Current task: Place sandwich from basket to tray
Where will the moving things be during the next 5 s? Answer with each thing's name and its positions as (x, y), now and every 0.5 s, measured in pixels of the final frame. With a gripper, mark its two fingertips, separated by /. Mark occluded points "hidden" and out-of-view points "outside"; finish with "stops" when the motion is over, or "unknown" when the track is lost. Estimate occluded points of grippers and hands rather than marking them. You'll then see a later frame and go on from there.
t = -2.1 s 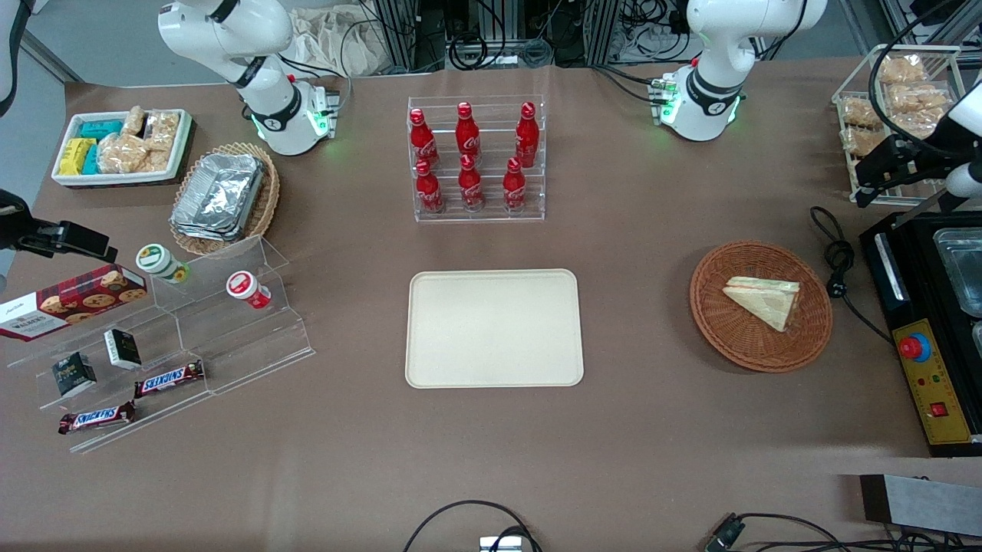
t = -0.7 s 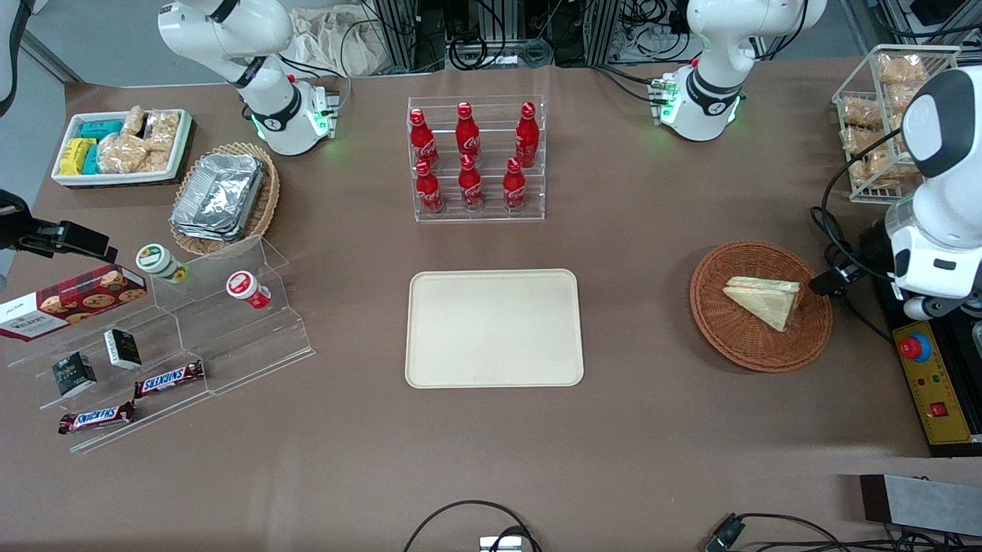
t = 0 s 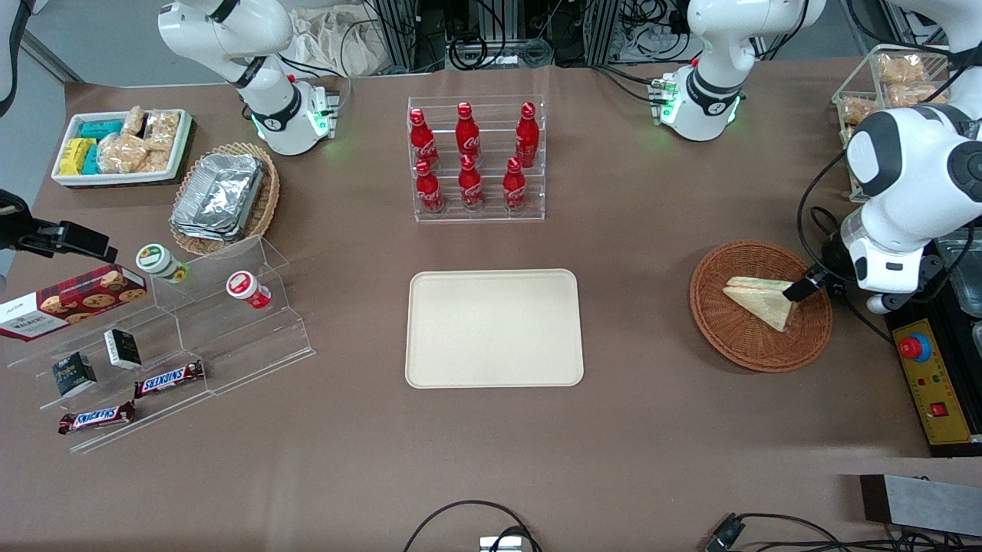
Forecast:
wrapped triangular sandwich: (766, 301) (766, 301) (766, 301) (766, 301) (765, 301) (763, 300) (761, 297) (766, 281) (722, 277) (668, 277) (604, 291)
gripper: (788, 296)/(819, 268) (779, 301)/(806, 273) (779, 306)/(803, 278) (772, 311)/(795, 284) (768, 314)/(788, 288) (770, 308)/(778, 299) (772, 303)/(778, 296) (772, 284)/(780, 280) (728, 277)/(738, 275) (667, 271)/(676, 271) (605, 281)/(614, 283)

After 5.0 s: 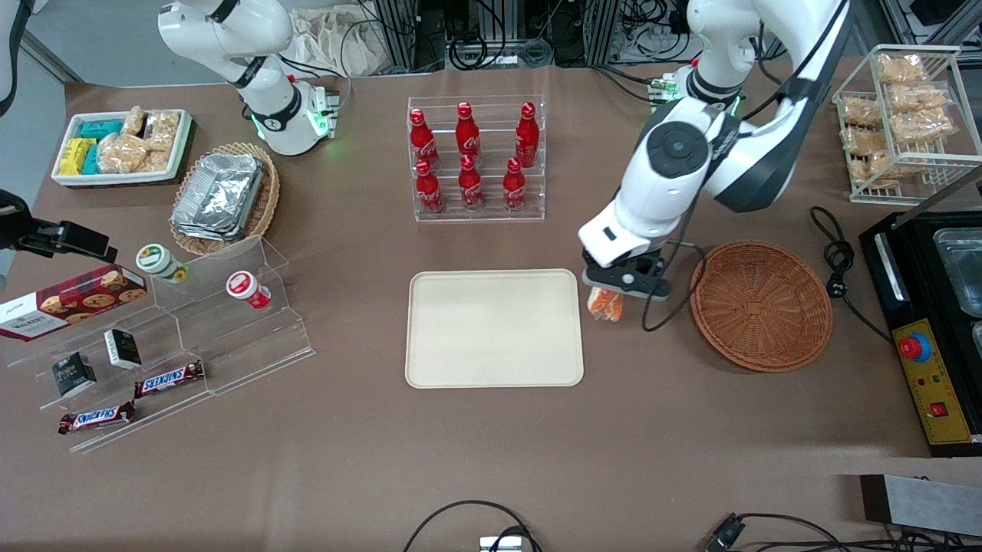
wrapped triangular sandwich: (608, 290) (558, 300) (542, 311) stops
gripper: (609, 280)/(617, 282) (560, 296)/(568, 298) (543, 311)/(550, 312) (536, 315)/(543, 316) (535, 315)/(542, 315) (531, 320)/(546, 321) (517, 321)/(558, 324) (538, 343)/(584, 340) (620, 367)/(672, 354) (677, 362)/(733, 351) (781, 326)/(843, 329)

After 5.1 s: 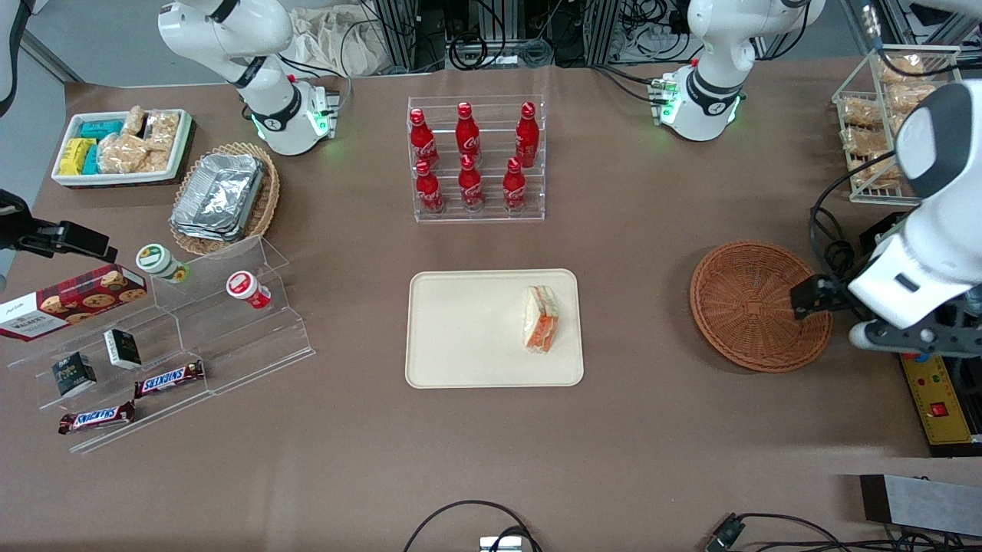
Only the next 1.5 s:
gripper: (799, 313)/(864, 318) (839, 249)/(912, 257) (849, 218)/(924, 225) (856, 205)/(933, 210)

